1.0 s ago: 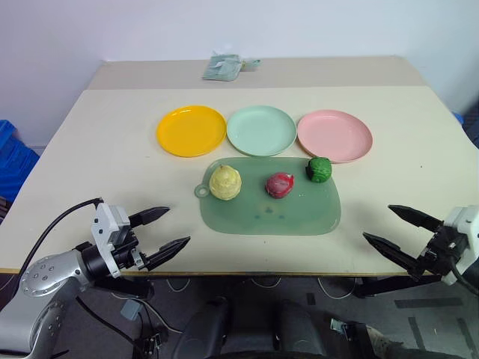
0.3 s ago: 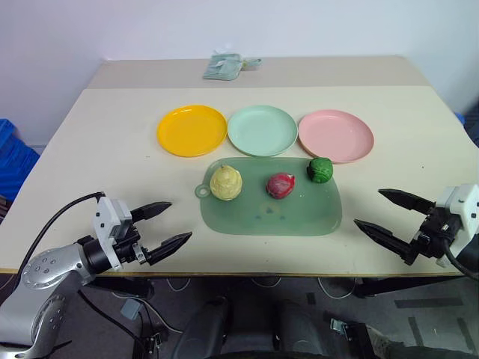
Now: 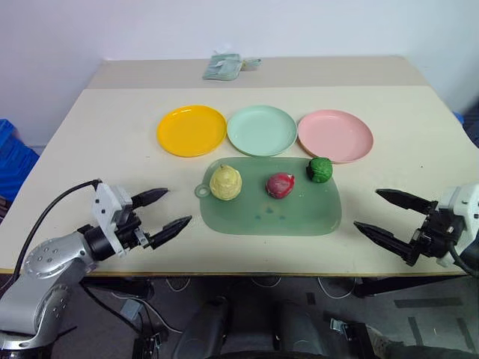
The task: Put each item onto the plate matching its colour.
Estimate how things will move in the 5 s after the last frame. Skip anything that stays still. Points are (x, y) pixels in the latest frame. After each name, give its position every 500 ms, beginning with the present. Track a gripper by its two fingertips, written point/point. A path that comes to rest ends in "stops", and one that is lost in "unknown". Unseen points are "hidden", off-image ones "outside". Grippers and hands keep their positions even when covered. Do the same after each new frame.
yellow pear: (225, 182) (225, 182) (228, 182) (229, 182) (218, 166) (187, 130) (181, 124) (177, 129) stops
left gripper: (168, 190)/(192, 217) (189, 173)/(215, 194) (206, 168)/(231, 184) (218, 169)/(239, 182) (210, 156)/(229, 165) (178, 124)/(199, 127) (168, 119)/(196, 121) (177, 125)/(207, 137) (186, 169)/(205, 196) (179, 204)/(186, 243) (180, 203)/(188, 244)
right gripper: (376, 191)/(353, 222) (338, 174)/(323, 210) (322, 176)/(311, 214) (322, 176)/(310, 213) (319, 165)/(304, 201) (309, 140)/(289, 174) (300, 126)/(278, 157) (295, 135)/(272, 163) (285, 149)/(266, 176) (275, 164)/(260, 189) (279, 164)/(266, 183)

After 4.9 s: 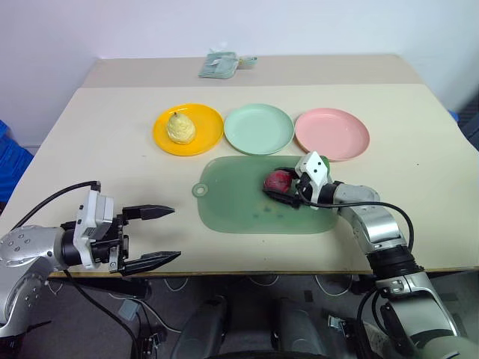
yellow pear: (180, 129) (177, 129) (174, 130) (174, 130) (174, 130) (173, 130) (169, 131) (169, 131) (168, 131) (169, 131) (177, 129)
red fruit: (278, 182) (298, 149) (317, 127) (324, 140) (324, 141) (321, 140) (316, 138) (316, 138) (316, 138) (316, 138) (323, 140)
green vegetable: (317, 168) (315, 167) (311, 166) (311, 166) (311, 166) (308, 161) (289, 143) (256, 123) (240, 120) (245, 119) (253, 120)
left gripper: (175, 210)/(181, 253) (198, 177)/(216, 209) (217, 150)/(245, 175) (212, 164)/(237, 192) (204, 173)/(226, 205) (197, 179)/(218, 211) (189, 175)/(212, 206) (174, 174)/(204, 200) (158, 173)/(193, 197) (170, 161)/(201, 185) (164, 188)/(189, 214)
right gripper: (274, 170)/(262, 190) (297, 139)/(282, 153) (319, 119)/(302, 129) (320, 119)/(297, 133) (317, 138)/(296, 153) (309, 150)/(292, 164) (293, 136)/(275, 145) (261, 114)/(245, 125) (255, 108)/(233, 126) (318, 139)/(296, 161) (358, 182)/(333, 206)

